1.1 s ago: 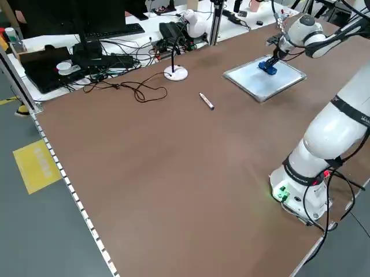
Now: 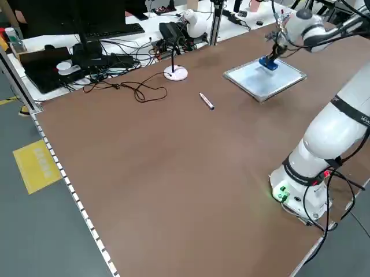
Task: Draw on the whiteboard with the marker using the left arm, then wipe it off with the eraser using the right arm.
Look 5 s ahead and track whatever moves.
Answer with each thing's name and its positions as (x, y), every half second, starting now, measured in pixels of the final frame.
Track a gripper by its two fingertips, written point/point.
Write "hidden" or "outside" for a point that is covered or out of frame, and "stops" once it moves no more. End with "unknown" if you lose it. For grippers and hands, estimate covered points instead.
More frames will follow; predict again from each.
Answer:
blue eraser: (268, 63) (284, 35) (301, 32) (311, 32) (313, 36) (312, 40) (311, 43) stops
robot gripper: (266, 63)/(270, 61) (282, 35)/(286, 33) (299, 31)/(303, 30) (310, 31)/(313, 29) (311, 35)/(314, 33) (310, 40)/(314, 38) (308, 43)/(312, 41) stops

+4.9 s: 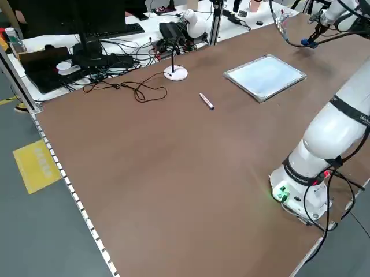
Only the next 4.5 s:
robot gripper: (306, 43)/(310, 42) (306, 45)/(310, 43) (304, 41)/(310, 39) (301, 36)/(308, 33) (297, 31)/(307, 27) outside outside outside outside outside

